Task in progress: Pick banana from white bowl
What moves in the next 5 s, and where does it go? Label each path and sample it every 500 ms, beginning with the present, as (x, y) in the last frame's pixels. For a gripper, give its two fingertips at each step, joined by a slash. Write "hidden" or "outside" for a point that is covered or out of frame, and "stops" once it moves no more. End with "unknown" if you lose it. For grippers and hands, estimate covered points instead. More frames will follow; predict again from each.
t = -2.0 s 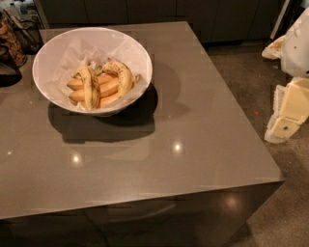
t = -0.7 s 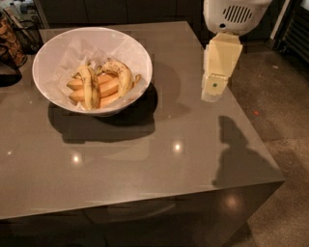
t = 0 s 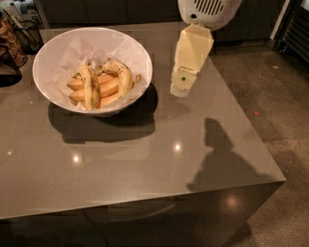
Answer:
robot gripper: (179, 94)/(204, 23) (177, 84)/(206, 16) (164, 88)/(194, 22) (144, 96)/(176, 33) (141, 91)/(176, 32) (117, 78)/(161, 30) (110, 75)/(157, 29) (99, 67)/(151, 31) (89, 58)/(146, 30) (85, 60)/(143, 34) (85, 64)/(141, 41)

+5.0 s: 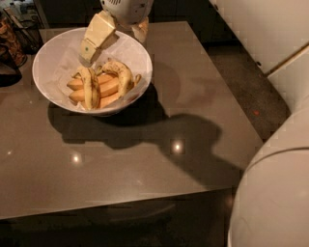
robot gripper: (85, 64)/(141, 41) (95, 68)/(138, 49) (98, 69)/(137, 52) (99, 70)/(136, 54) (100, 71)/(136, 57) (101, 73)/(135, 59) (102, 76)/(136, 63) (104, 80)/(136, 67) (103, 84)/(135, 71) (111, 83)/(131, 74) (114, 82)/(129, 75)

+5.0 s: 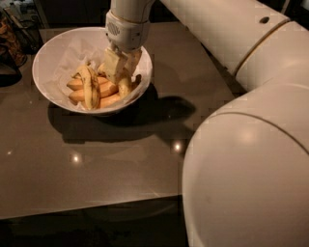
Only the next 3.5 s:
curved spotted yellow banana: (118, 76) (114, 74) (111, 68) (110, 68) (113, 69) (115, 71) (112, 72) (104, 81)
bruised yellow banana: (89, 85) (88, 86) (85, 89) (83, 91) (77, 94) (73, 96) stops
robot gripper: (114, 82)/(129, 75) (111, 79)/(124, 71) (108, 73)/(121, 63) (107, 73)/(120, 62) (111, 75)/(123, 64) (114, 78)/(125, 67) (110, 79)/(122, 67) (103, 87)/(116, 74)

